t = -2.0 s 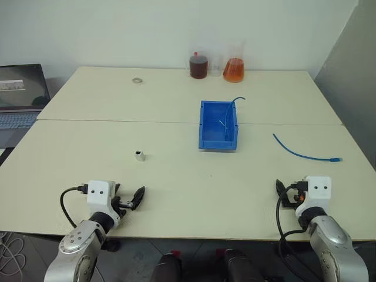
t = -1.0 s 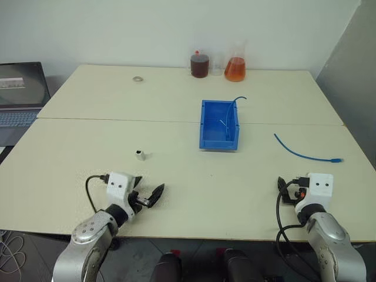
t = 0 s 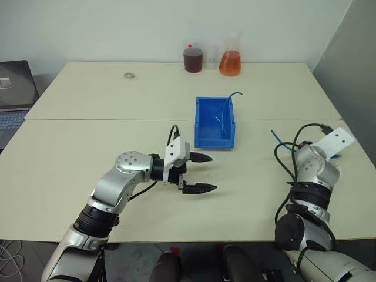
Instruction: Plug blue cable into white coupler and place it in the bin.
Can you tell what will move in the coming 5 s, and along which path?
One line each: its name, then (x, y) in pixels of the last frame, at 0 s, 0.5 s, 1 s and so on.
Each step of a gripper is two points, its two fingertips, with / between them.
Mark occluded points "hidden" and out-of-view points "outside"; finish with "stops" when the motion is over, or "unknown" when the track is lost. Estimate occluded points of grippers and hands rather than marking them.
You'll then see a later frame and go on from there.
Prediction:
blue ethernet cable: (305, 155) (305, 155) (304, 157) (300, 163) (263, 179) (236, 170) (237, 171) stops
left gripper: (213, 159)/(217, 187) (208, 162)/(214, 189) (205, 163)/(212, 190) (201, 163)/(209, 190) (173, 187)/(191, 209) (147, 197)/(172, 207) (142, 189)/(166, 201) (137, 182)/(160, 194) (128, 168)/(149, 180) (156, 163)/(170, 180) (180, 165)/(187, 185)
right gripper: (316, 153)/(330, 164) (323, 155)/(328, 161) (319, 148)/(321, 150) (308, 136)/(311, 136) (232, 158)/(233, 156) (208, 167)/(208, 164) (213, 170)/(215, 158) (219, 172)/(222, 151) (223, 172)/(228, 147) (223, 171)/(229, 145) (227, 173)/(235, 148)

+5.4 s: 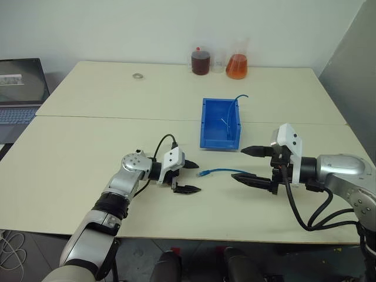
blue ethernet cable: (239, 173) (239, 173) (235, 169) (260, 116) (283, 92) (286, 86) (285, 82) (283, 80) (284, 77) (279, 78) (269, 85)
left gripper: (199, 167)/(201, 189) (204, 170)/(206, 179) (200, 166)/(201, 170) (209, 123)/(210, 126) (213, 121)/(214, 123) (215, 122)/(215, 125) (215, 122)/(216, 124) (215, 122)/(215, 124) (198, 127)/(202, 132) (163, 145)/(176, 153) (131, 153)/(152, 159)
right gripper: (231, 175)/(240, 151) (231, 175)/(241, 150) (228, 169)/(239, 147) (225, 154)/(236, 142) (227, 128)/(232, 122) (223, 121)/(227, 117) (218, 120)/(220, 117) (216, 119)/(218, 116) (217, 115)/(219, 113) (217, 117)/(218, 115) (211, 125)/(213, 122)

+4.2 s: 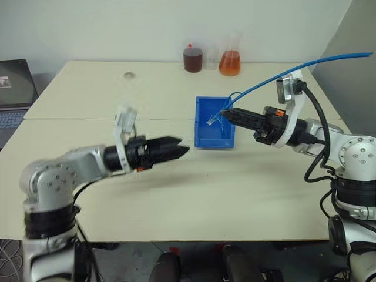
blue ethernet cable: (286, 73) (275, 81) (268, 86) (271, 86) (274, 86) (273, 86) (267, 99) (260, 121) (249, 145) (240, 163) (231, 182)
white coupler: hidden hidden (141, 153) (141, 153) (142, 154) (146, 156) (163, 170) (190, 193) (195, 196) stops
left gripper: (182, 140)/(190, 149) (150, 148)/(166, 155) (127, 154)/(149, 159) (135, 150)/(158, 156) (136, 153)/(157, 159) (143, 155)/(154, 159) (162, 168)/(168, 174) (191, 189)/(193, 200) (197, 192)/(198, 203) (197, 191)/(199, 202) (197, 190)/(200, 200)
right gripper: (220, 113)/(222, 110) (215, 120)/(216, 118) (211, 126)/(212, 124) (213, 126)/(214, 124) (215, 126)/(216, 124) (214, 126)/(215, 124) (213, 138)/(215, 135) (213, 157)/(214, 153) (208, 172)/(209, 168) (203, 181)/(205, 176) (199, 189)/(200, 184)

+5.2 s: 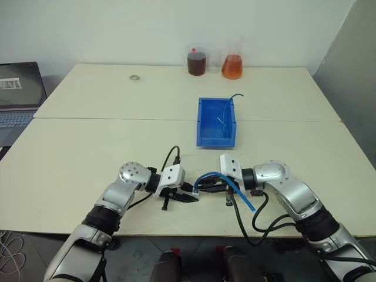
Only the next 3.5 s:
blue ethernet cable: (225, 179) (228, 184) (229, 186) (229, 186) (232, 182) (238, 135) (230, 90) (213, 83)
white coupler: (196, 193) (196, 194) (196, 194) (196, 194) (197, 194) (202, 161) (214, 128) (220, 129)
left gripper: (196, 189)/(199, 200) (197, 190)/(199, 200) (197, 190)/(199, 200) (196, 190)/(198, 201) (188, 184)/(190, 203) (177, 165)/(186, 189) (178, 152)/(192, 174) (180, 152)/(195, 173)
right gripper: (197, 188)/(199, 183) (197, 190)/(199, 185) (197, 190)/(199, 186) (197, 190)/(199, 186) (199, 189)/(201, 184) (208, 152)/(209, 148) (216, 113)/(217, 110) (217, 110)/(218, 106)

